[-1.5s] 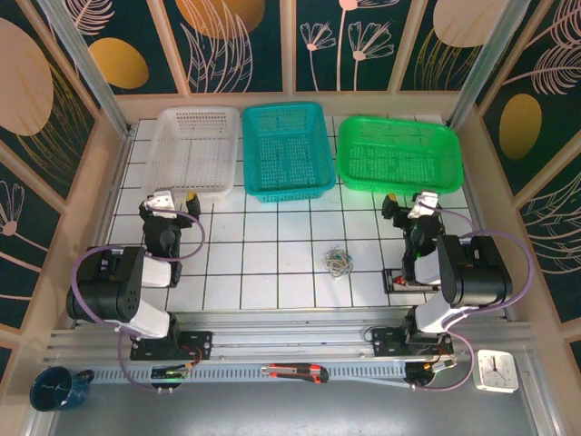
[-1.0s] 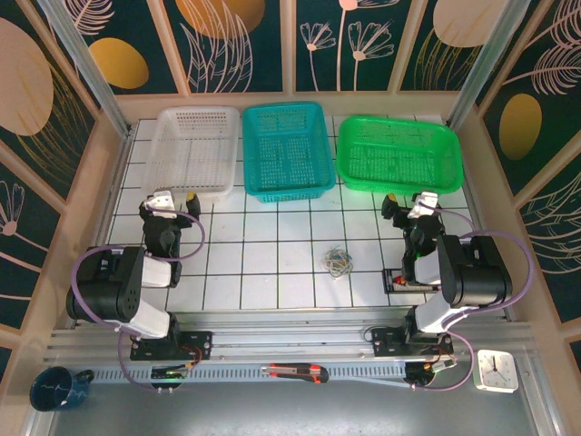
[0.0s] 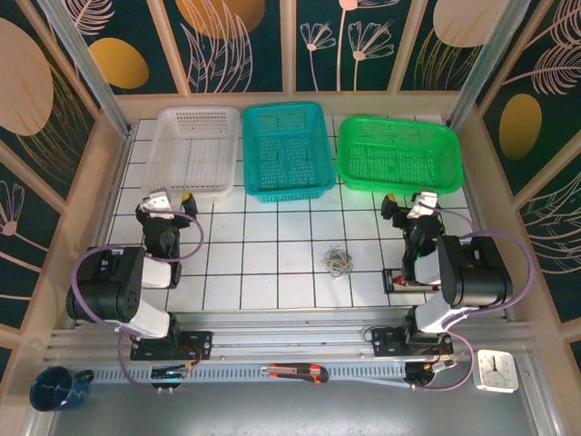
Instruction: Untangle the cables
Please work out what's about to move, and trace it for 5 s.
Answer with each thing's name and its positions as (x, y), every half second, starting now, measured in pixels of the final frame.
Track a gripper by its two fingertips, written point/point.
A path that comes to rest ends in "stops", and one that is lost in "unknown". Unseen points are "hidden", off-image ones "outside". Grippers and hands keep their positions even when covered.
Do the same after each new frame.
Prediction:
yellow cable: (338, 262) (338, 262) (338, 262) (325, 254) (313, 246) (310, 244) (310, 244) (309, 244) (305, 246) stops
yellow cable: (337, 261) (337, 261) (337, 261) (324, 254) (312, 247) (309, 246) (309, 245) (308, 246) (304, 248) stops
blue cable: (338, 262) (338, 262) (338, 262) (326, 255) (314, 248) (311, 247) (311, 246) (310, 246) (307, 248) stops
white cable: (338, 263) (338, 263) (338, 263) (325, 256) (312, 249) (309, 248) (309, 247) (308, 247) stops
robot's left gripper: (151, 200)/(183, 193) (128, 193)/(161, 180) (171, 181)/(198, 173) (223, 198)/(249, 192) (226, 199)/(251, 192) (237, 203)/(261, 196) (263, 218)/(289, 215) (271, 229)/(300, 230) (264, 232)/(293, 234) (254, 215)/(284, 214) (266, 221)/(294, 222)
robot's right gripper: (393, 195)/(424, 199) (418, 167)/(445, 182) (355, 209)/(376, 219) (330, 260)/(348, 269) (290, 225)/(302, 231) (321, 218)/(335, 223) (331, 227)/(340, 230) (323, 231)/(330, 233) (311, 244)/(314, 245) (312, 231)/(322, 233) (319, 223)/(328, 225)

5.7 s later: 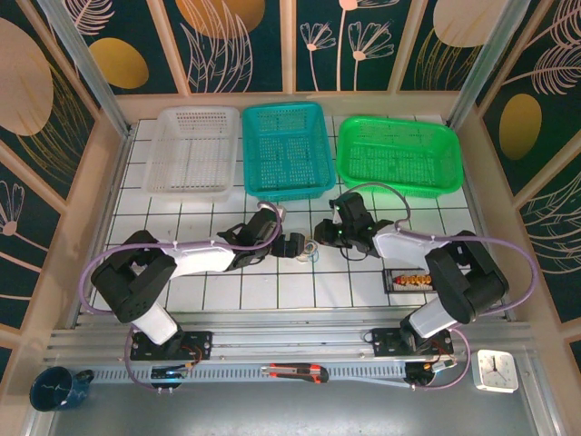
yellow cable: (304, 246) (305, 245) (315, 227) (310, 225) (304, 228) (291, 227) (283, 217) (297, 189) (295, 192) (286, 212) (286, 197)
yellow cable: (303, 248) (303, 248) (314, 228) (309, 226) (303, 230) (290, 232) (281, 231) (300, 208) (295, 211) (288, 231) (290, 236)
blue cable: (306, 249) (306, 249) (316, 229) (311, 227) (306, 231) (292, 233) (283, 234) (301, 213) (296, 215) (291, 234) (295, 240)
white cable: (304, 249) (304, 249) (316, 229) (310, 227) (305, 231) (292, 233) (283, 233) (302, 211) (296, 213) (290, 232) (294, 237)
robot's left gripper: (271, 237)/(299, 241) (269, 240)/(297, 244) (268, 239)/(296, 244) (266, 225)/(294, 233) (278, 217)/(304, 229) (277, 219)/(300, 229) (269, 234)/(284, 239) (266, 240)/(281, 246) (262, 225)/(287, 236) (269, 209)/(296, 221) (280, 217)/(295, 224)
robot's right gripper: (316, 235)/(319, 235) (318, 229)/(318, 229) (318, 215)/(318, 215) (314, 211)/(314, 211) (307, 214)/(307, 214) (296, 212)/(296, 212) (288, 189)/(288, 189) (307, 143)/(307, 143) (306, 150)/(306, 150) (294, 180)/(294, 180) (287, 187)/(287, 187)

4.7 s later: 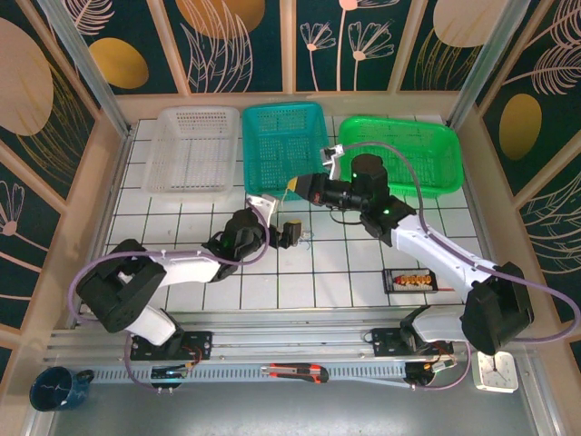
yellow cable: (285, 219) (287, 183) (288, 147) (317, 135) (365, 139) (364, 154) (363, 166) stops
robot's left gripper: (272, 210)/(298, 221) (284, 224)/(291, 227) (281, 235)/(284, 236) (271, 221)/(295, 231) (268, 212)/(293, 221) (267, 212)/(292, 219) (265, 212)/(291, 218) (258, 219)/(284, 222) (239, 233)/(262, 229) (259, 232)/(274, 230) (267, 232)/(275, 231)
robot's right gripper: (289, 185)/(289, 185) (284, 176)/(284, 176) (314, 108)/(314, 109) (361, 104)/(361, 104) (385, 110)/(385, 110) (382, 130)/(382, 130) (380, 123)/(388, 131) (334, 160)/(344, 164) (296, 227)/(307, 227) (290, 226)/(300, 226) (286, 229)/(296, 229)

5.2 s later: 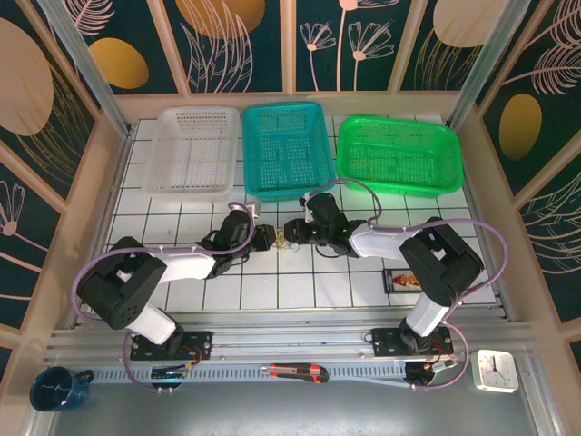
yellow cable: (281, 238) (281, 236) (281, 235) (282, 233) (275, 232) (272, 232) (272, 233) (273, 233) (275, 229) (276, 224) (271, 210)
robot's left gripper: (270, 231)/(273, 231) (273, 224)/(273, 224) (275, 217)/(275, 217) (268, 222)/(268, 222) (258, 216)/(258, 216) (256, 216)/(256, 216) (256, 216)/(256, 216) (254, 218)/(255, 217) (237, 231)/(252, 219) (244, 224)/(271, 227) (259, 224)/(279, 227)
robot's right gripper: (286, 231)/(295, 231) (288, 235)/(295, 235) (288, 236)/(295, 236) (297, 216)/(305, 217) (280, 225)/(291, 224) (270, 234)/(280, 233) (268, 234)/(275, 233) (270, 232)/(270, 232) (276, 214)/(276, 214) (276, 210)/(276, 210) (274, 198)/(274, 198)

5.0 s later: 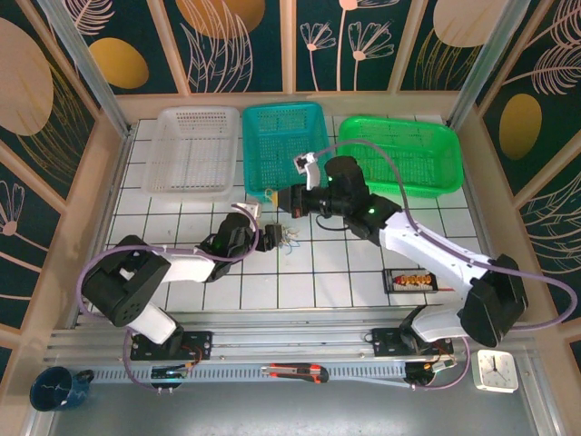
yellow cable: (271, 210) (292, 152) (354, 127) (389, 136) (392, 152) (392, 160) (391, 165) stops
robot's left gripper: (259, 224)/(278, 227) (260, 233)/(273, 235) (259, 224)/(280, 226) (258, 218)/(282, 220) (259, 220)/(282, 221) (257, 220)/(281, 219) (256, 223)/(278, 218) (246, 222)/(267, 213) (240, 222)/(259, 212) (242, 225)/(261, 214) (246, 229)/(265, 219)
robot's right gripper: (274, 197)/(274, 197) (289, 152)/(289, 152) (363, 131)/(363, 131) (394, 132)/(394, 132) (391, 129)/(399, 136) (365, 138)/(375, 144) (314, 197)/(325, 198) (285, 238)/(296, 235) (275, 239)/(286, 235) (277, 234)/(288, 230) (296, 234)/(306, 231)

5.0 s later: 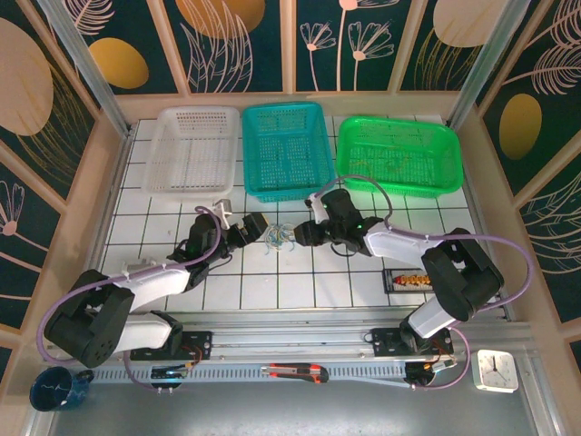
robot's left gripper: (246, 229)/(265, 219) (250, 228)/(268, 218) (251, 228)/(269, 218) (251, 228)/(270, 218) (249, 230)/(270, 224) (253, 235)/(272, 229) (261, 237)/(279, 234) (258, 238)/(277, 234) (248, 233)/(270, 229) (256, 222)/(269, 216) (270, 216)/(277, 212)
robot's right gripper: (296, 234)/(306, 230) (296, 240)/(305, 236) (294, 237)/(297, 235) (291, 235)/(291, 235) (285, 235)/(285, 235) (282, 237)/(282, 237) (277, 231)/(277, 231) (286, 221)/(286, 221) stops

